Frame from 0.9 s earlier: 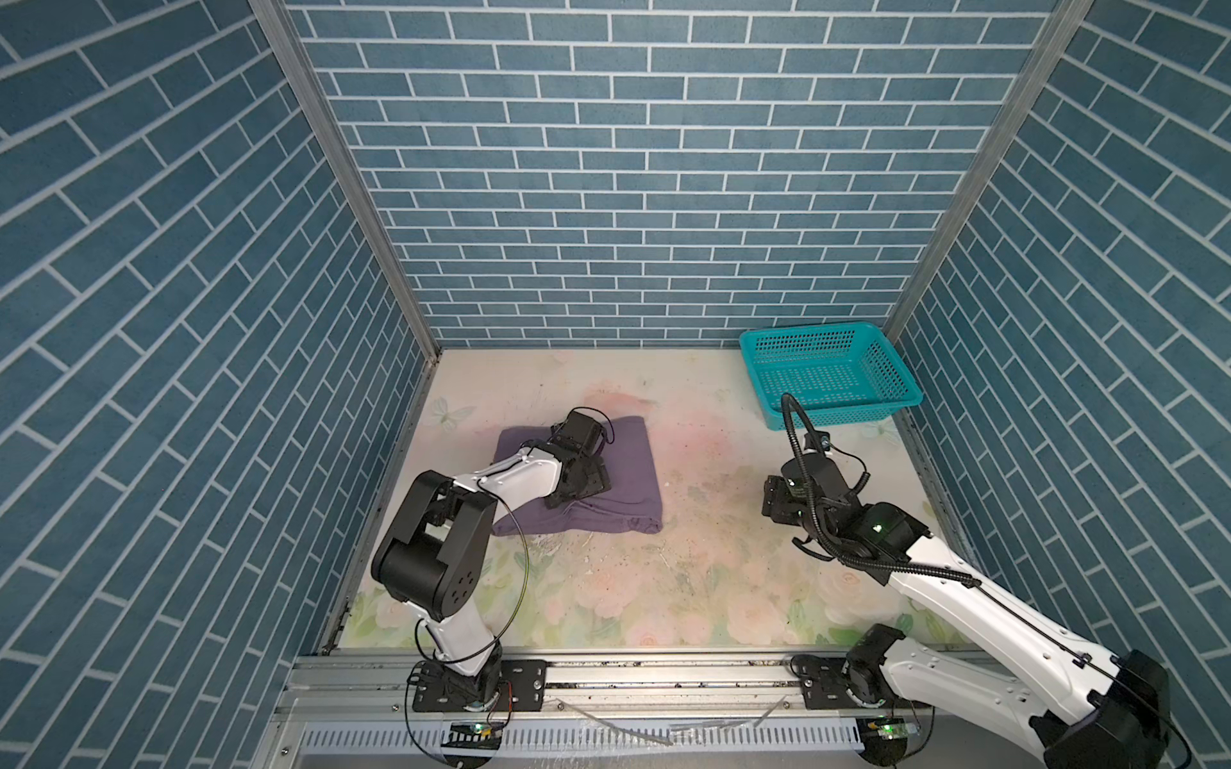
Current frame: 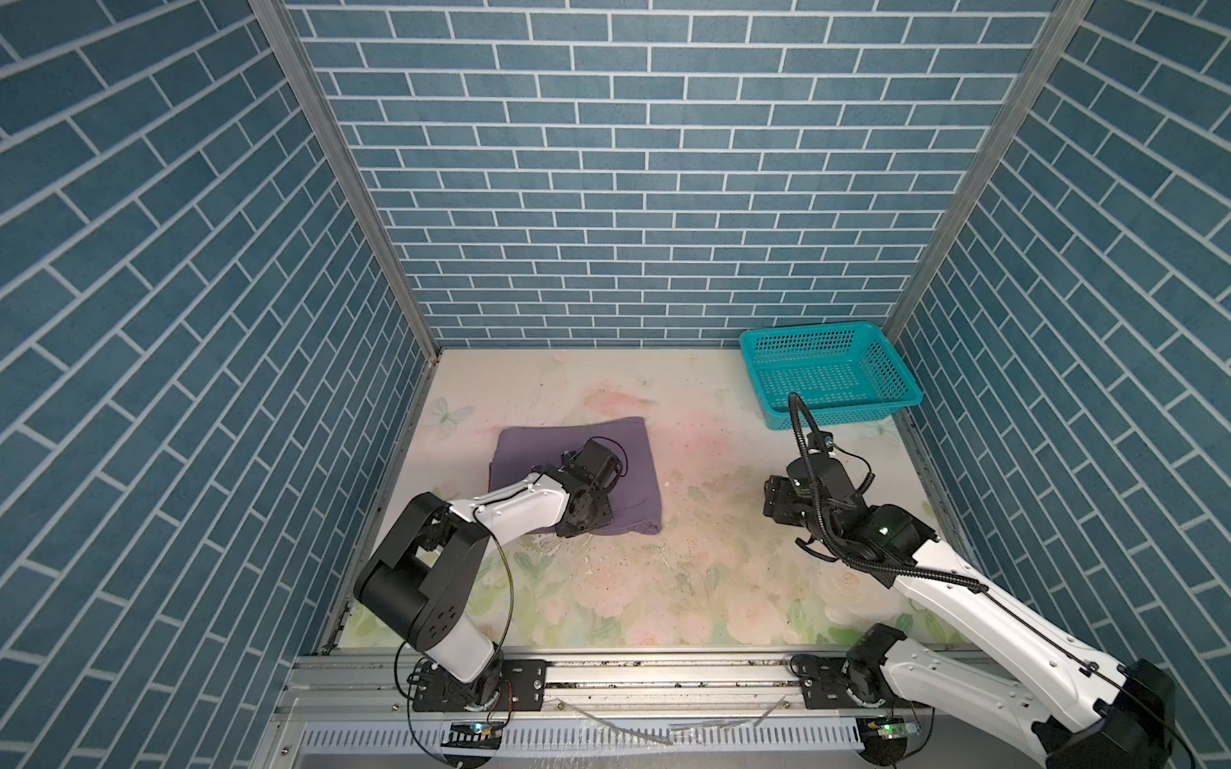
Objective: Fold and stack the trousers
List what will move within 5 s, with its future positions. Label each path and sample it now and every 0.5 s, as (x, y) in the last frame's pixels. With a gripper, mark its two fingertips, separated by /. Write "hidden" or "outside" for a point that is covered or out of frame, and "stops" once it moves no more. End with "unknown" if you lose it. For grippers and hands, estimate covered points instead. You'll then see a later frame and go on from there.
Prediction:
folded purple trousers: (573, 479) (558, 440) (541, 413) (528, 404) (519, 398) stops
robot's left gripper: (581, 524)/(599, 518) (568, 483)/(580, 476) (551, 452)/(562, 444) (539, 439)/(552, 428) (516, 437)/(530, 423) (511, 444)/(527, 429) (456, 438)/(491, 409) (412, 475)/(457, 441) (401, 501)/(451, 468) (436, 513)/(484, 492) (449, 465)/(496, 451)
robot's right gripper: (767, 484)/(806, 491) (764, 488)/(803, 494) (758, 491)/(796, 497) (760, 485)/(797, 492) (763, 483)/(800, 492) (766, 483)/(803, 491) (802, 463)/(844, 471) (832, 438)/(894, 446) (839, 457)/(900, 469) (836, 477)/(891, 487) (837, 477)/(888, 488)

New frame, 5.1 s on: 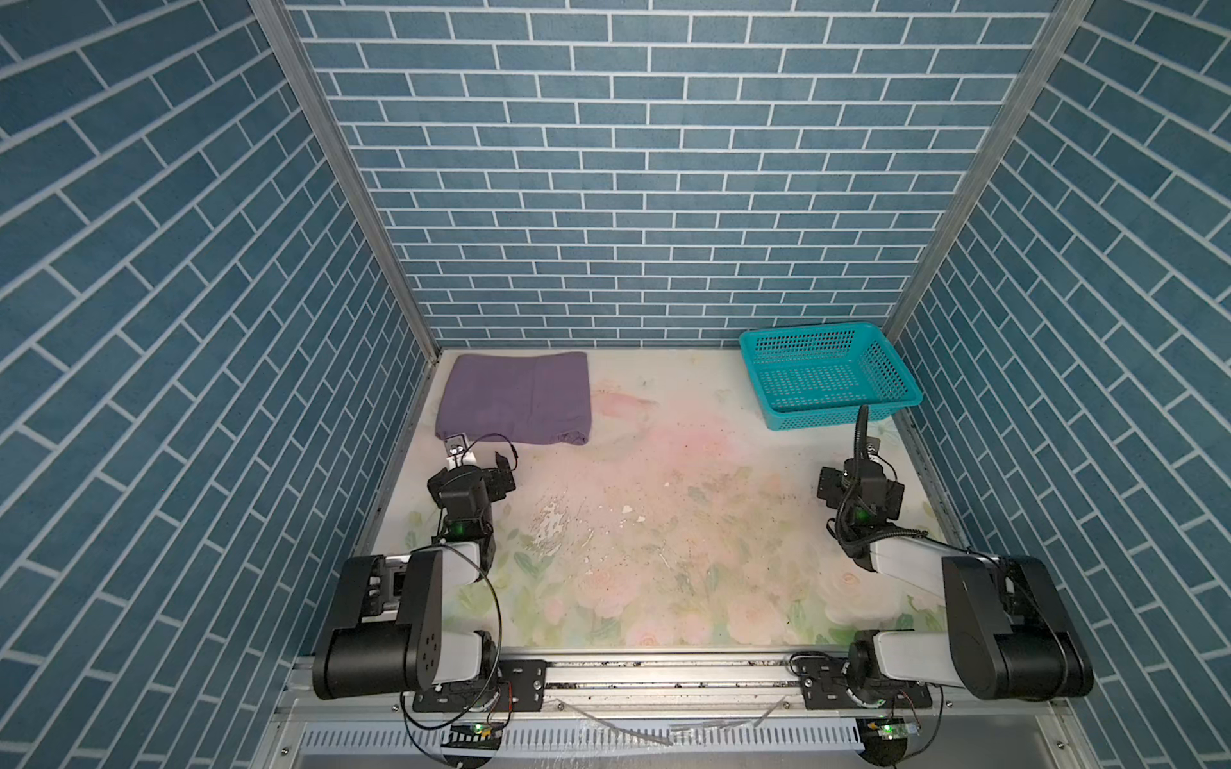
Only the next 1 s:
robot's left gripper: (449, 468)/(497, 455) (469, 443)/(516, 437) (486, 452)/(533, 454)
robot's right gripper: (835, 471)/(884, 482) (828, 460)/(874, 469) (818, 456)/(863, 463)

